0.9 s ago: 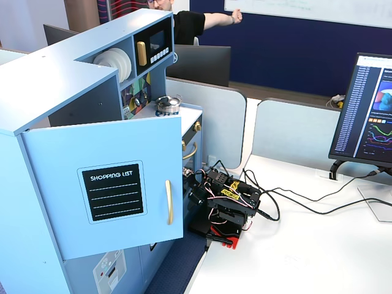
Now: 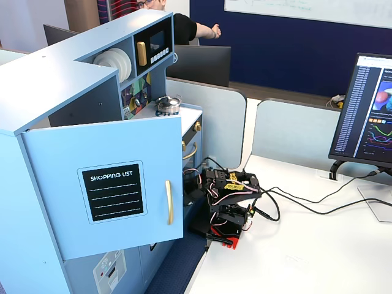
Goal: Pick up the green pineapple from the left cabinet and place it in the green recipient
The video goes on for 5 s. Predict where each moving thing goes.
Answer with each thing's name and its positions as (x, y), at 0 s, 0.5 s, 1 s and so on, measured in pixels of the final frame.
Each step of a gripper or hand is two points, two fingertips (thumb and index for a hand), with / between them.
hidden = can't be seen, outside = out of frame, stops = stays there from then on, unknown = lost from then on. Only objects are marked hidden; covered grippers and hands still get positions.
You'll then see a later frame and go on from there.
green toy pineapple: hidden hidden hidden hidden hidden hidden hidden hidden (145, 120) (131, 114) hidden
black robot gripper: (158, 200)/(158, 203) (149, 189)/(148, 197) (137, 184)/(134, 197) (123, 186)/(119, 199) (115, 189)/(112, 200) (111, 187)/(109, 196) (128, 176)/(126, 185) (150, 152)/(148, 160) (147, 124)/(145, 131) (133, 114)/(130, 120) (130, 112)/(126, 119)
human hand: (217, 24)/(220, 29) (216, 22)/(219, 27) (219, 15)/(223, 21) outside outside outside outside outside outside outside outside

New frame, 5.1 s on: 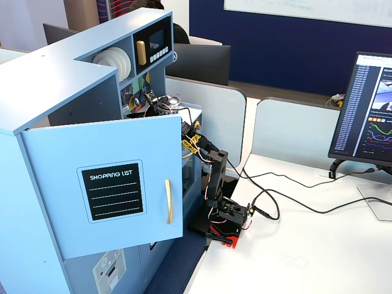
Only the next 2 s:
black robot gripper: (130, 112)/(126, 119) (145, 119)/(141, 127) (154, 148)/(152, 153) (164, 176)/(163, 180) (171, 199)/(172, 202)

